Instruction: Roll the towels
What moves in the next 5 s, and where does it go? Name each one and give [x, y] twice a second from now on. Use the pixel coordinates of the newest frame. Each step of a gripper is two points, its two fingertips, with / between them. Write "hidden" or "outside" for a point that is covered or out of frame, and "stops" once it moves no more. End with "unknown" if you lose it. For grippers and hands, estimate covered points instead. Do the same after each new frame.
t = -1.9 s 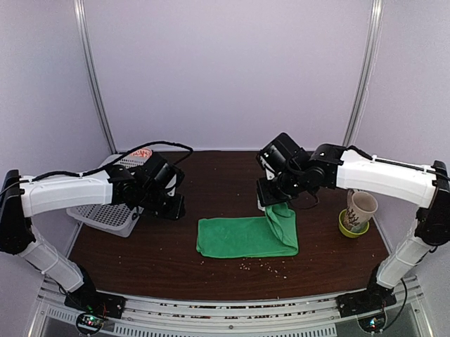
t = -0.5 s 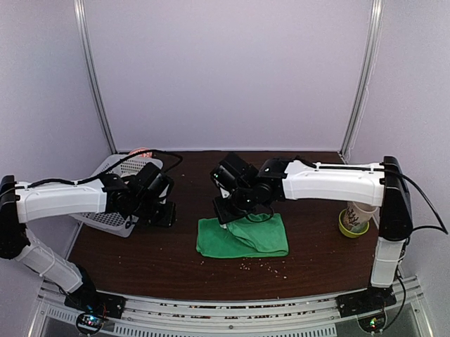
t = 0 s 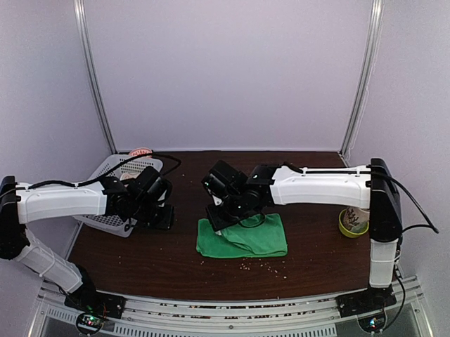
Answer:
left gripper: [168, 229]/[173, 223] [167, 232]/[172, 225] [167, 232]/[172, 226] [199, 223]/[204, 219] [211, 246]/[216, 242] [197, 253]/[202, 250] [200, 222]/[206, 218] [199, 220]/[206, 217] [198, 223]/[203, 221] [197, 225]/[200, 224] [196, 226]/[200, 225]
right gripper: [214, 231]/[218, 230] [207, 238]/[211, 237] [198, 230]/[207, 234] [257, 227]/[264, 233] [257, 226]/[265, 233] [257, 225]/[264, 232] [265, 238]/[272, 245] [263, 238]/[270, 245] [261, 238]/[269, 245] [260, 239]/[268, 246] [270, 251]/[277, 256]

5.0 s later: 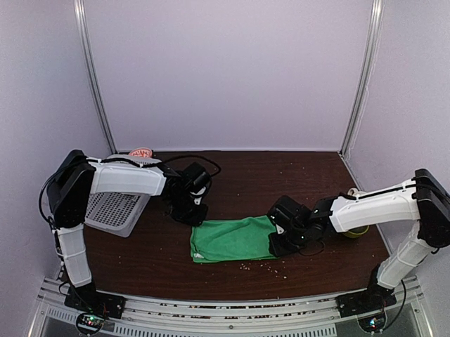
left gripper: [196, 226]/[200, 225] [192, 228]/[195, 226] [195, 231]/[202, 228] [194, 249]/[200, 247] [197, 249]/[203, 246] [214, 228]/[222, 224] [218, 237]/[227, 234] [217, 243]/[226, 242] stops
right gripper: [270, 251]/[277, 256] [272, 255]/[277, 258] [265, 234]/[272, 241] [262, 220]/[268, 227] [264, 222]/[271, 229] [271, 229]/[277, 235] [274, 235]/[278, 241] [273, 237]/[277, 242] stops

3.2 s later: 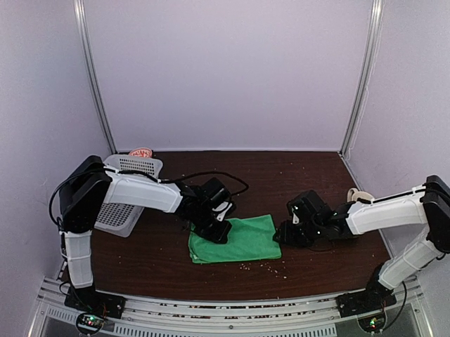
right gripper: [274, 237]/[278, 242] [273, 237]/[277, 242] [272, 237]/[277, 242] [271, 237]/[276, 242] [270, 237]/[276, 242] [269, 237]/[275, 242] [268, 237]/[274, 243] [267, 237]/[274, 243] stops

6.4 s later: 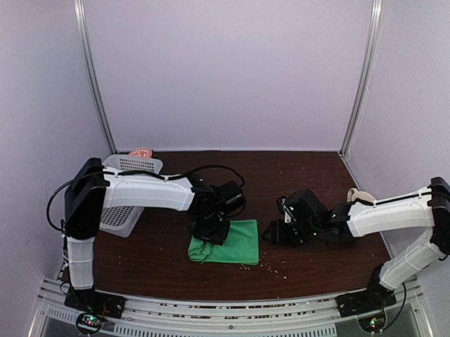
left gripper: [208, 241]/[221, 244] [207, 241]/[220, 244] [206, 241]/[219, 244] [205, 240]/[218, 243] [203, 240]/[217, 243] [202, 240]/[215, 243] [201, 240]/[214, 243] [200, 240]/[213, 242] [198, 240]/[212, 242] stops
right gripper: [262, 236]/[271, 243] [261, 236]/[270, 243] [260, 236]/[269, 243] [259, 237]/[268, 243] [258, 237]/[267, 244] [257, 237]/[266, 244] [256, 237]/[265, 244] [255, 238]/[264, 244] stops

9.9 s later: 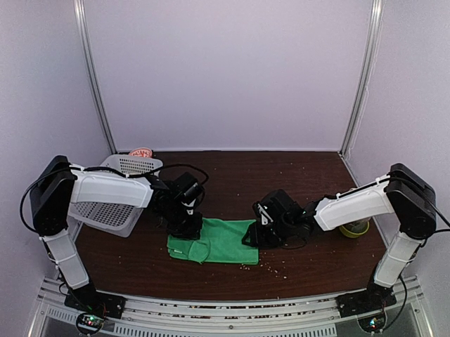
left gripper: [184, 238]/[198, 239] [184, 238]/[198, 239] [188, 239]/[194, 239] [183, 221]/[188, 220] [181, 221]/[185, 221] [176, 224]/[181, 224] [188, 232]/[197, 230] [180, 242]/[187, 241] [171, 251]/[176, 250] [181, 240]/[188, 238] [200, 228]/[209, 225]
right gripper: [242, 241]/[251, 246] [242, 241]/[251, 246] [242, 241]/[251, 246] [242, 241]/[251, 246] [241, 241]/[250, 246] [241, 241]/[250, 246] [241, 241]/[250, 246] [241, 241]/[250, 246] [241, 241]/[250, 246] [250, 238]/[258, 243] [259, 235]/[267, 240]

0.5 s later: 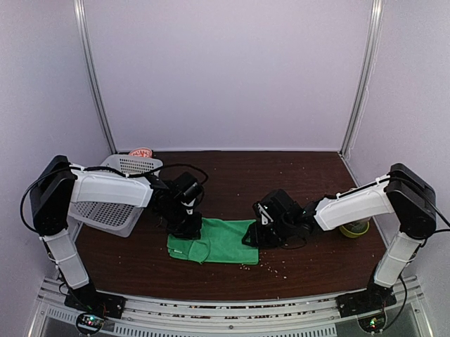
left gripper: [184, 238]/[198, 239] [188, 239]/[194, 239] [183, 221]/[188, 220] [181, 221]/[185, 221] [176, 224]/[181, 224] [188, 232]/[197, 230] [180, 242]/[187, 241] [171, 251]/[176, 250] [181, 240]/[188, 238] [200, 228]/[209, 225] [203, 237]/[212, 235]
right gripper: [242, 241]/[251, 246] [242, 241]/[251, 246] [242, 241]/[251, 246] [241, 241]/[250, 246] [241, 241]/[250, 246] [241, 241]/[250, 246] [241, 241]/[250, 246] [241, 241]/[250, 246] [250, 238]/[258, 243] [259, 235]/[267, 240] [252, 242]/[260, 248]

